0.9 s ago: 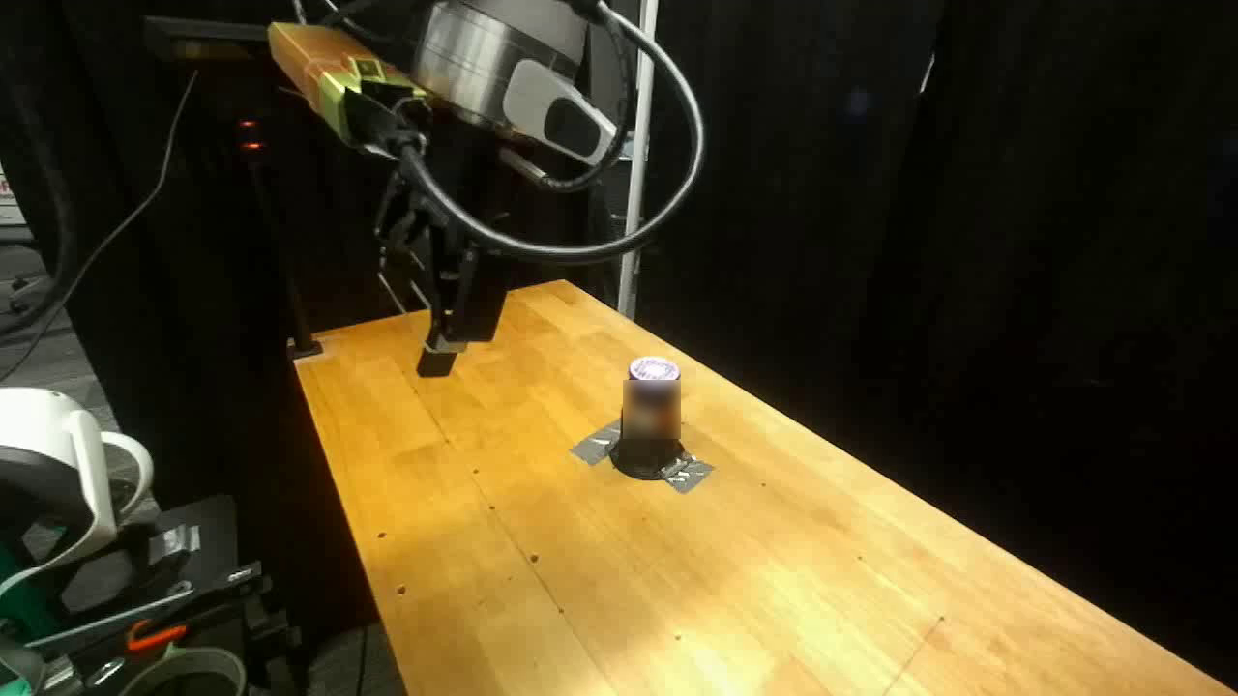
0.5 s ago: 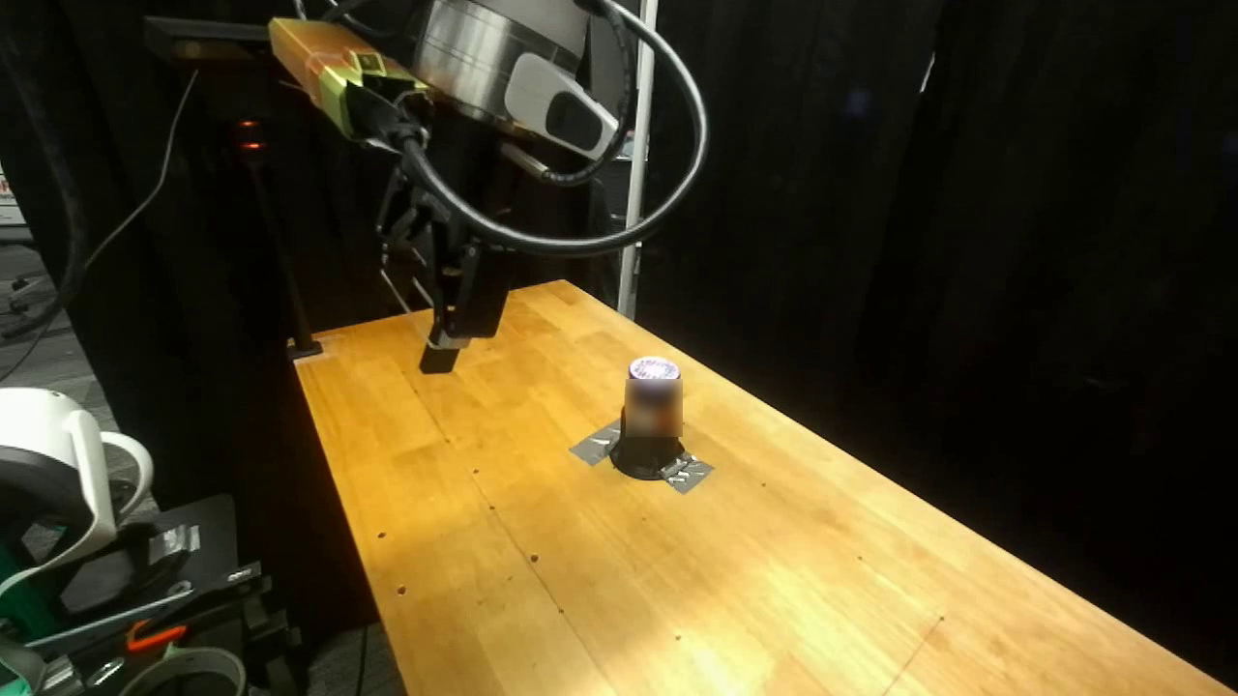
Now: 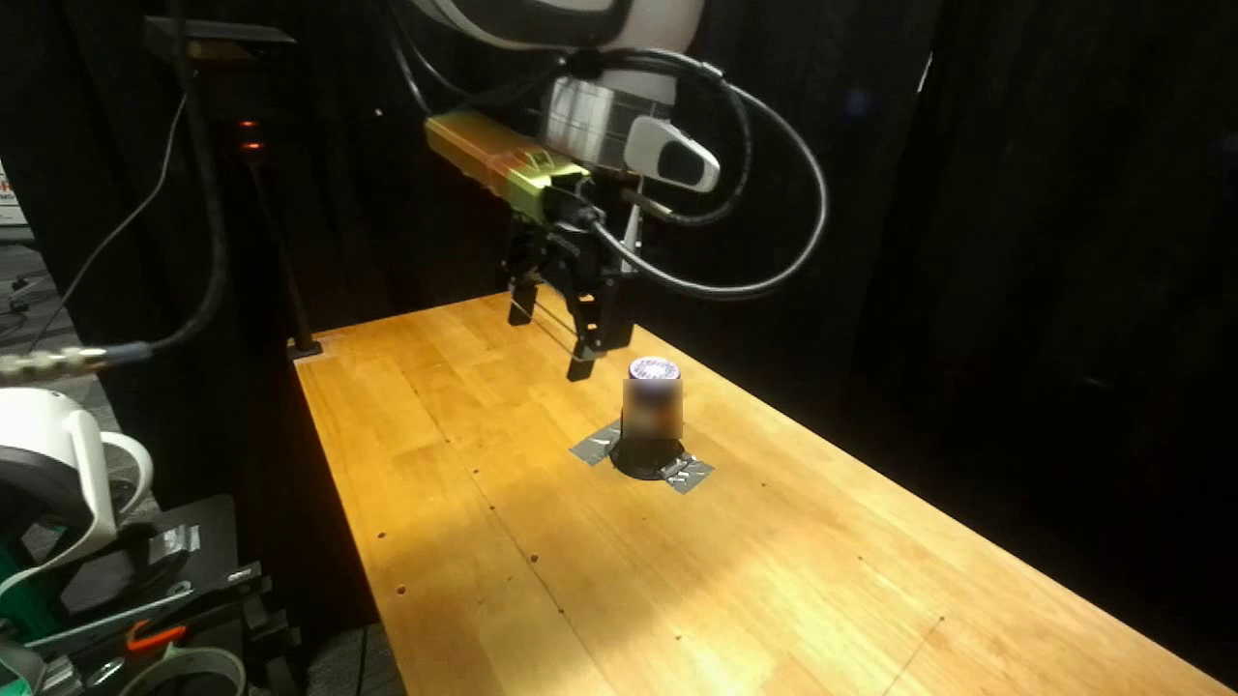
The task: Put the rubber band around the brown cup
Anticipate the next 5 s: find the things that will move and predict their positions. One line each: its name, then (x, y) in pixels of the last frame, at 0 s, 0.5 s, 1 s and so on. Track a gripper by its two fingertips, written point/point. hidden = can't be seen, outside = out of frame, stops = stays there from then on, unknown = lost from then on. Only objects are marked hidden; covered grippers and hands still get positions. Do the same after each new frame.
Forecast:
rubber band: (551, 327) (604, 338) (656, 349) (676, 365) (653, 377) (633, 377) (632, 377) (642, 390) (629, 399) (638, 405) (649, 395)
gripper: (574, 378)/(518, 326) (646, 388)/(592, 345) (694, 385)/(639, 350) (707, 391)/(654, 359) (672, 413)/(619, 378) (654, 412)/(596, 381) (655, 412)/(597, 381) (663, 420)/(604, 391) (646, 425)/(587, 397) (647, 431)/(604, 415) (634, 421)/(624, 418)

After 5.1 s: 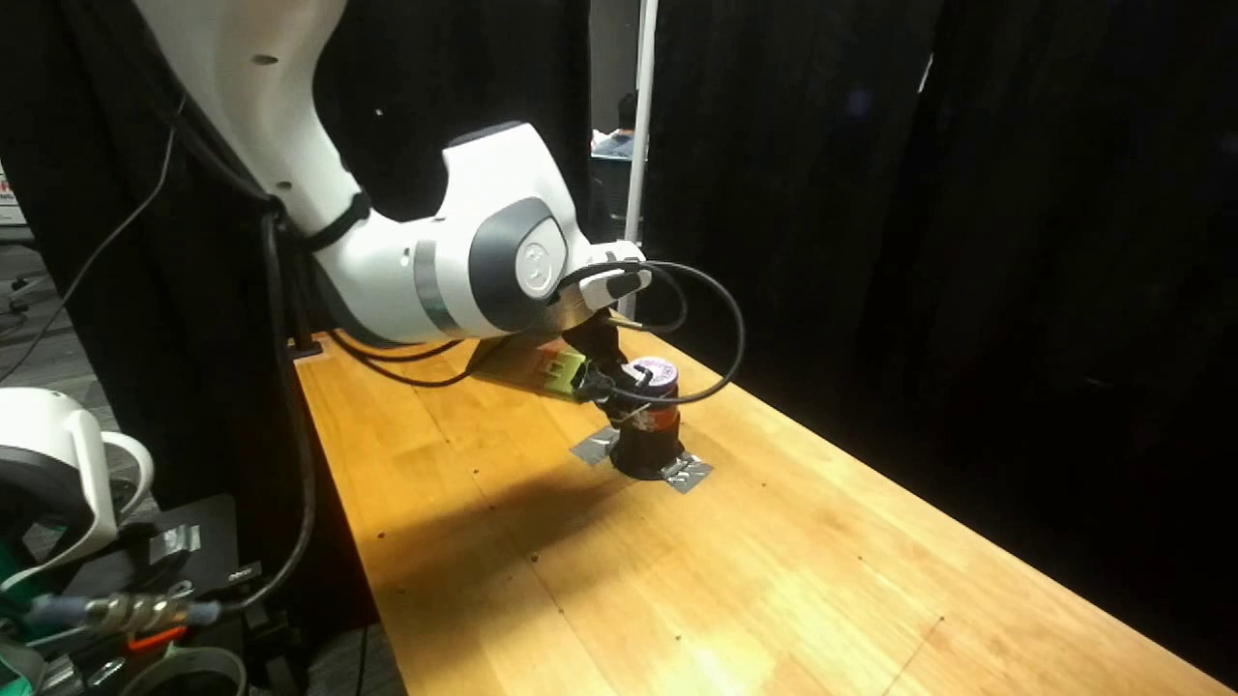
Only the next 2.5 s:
gripper: (626, 422)/(618, 420) (691, 390)/(679, 388) (621, 426)/(611, 424) (613, 395)/(605, 393) (628, 365)/(618, 364) (664, 364)/(627, 363)

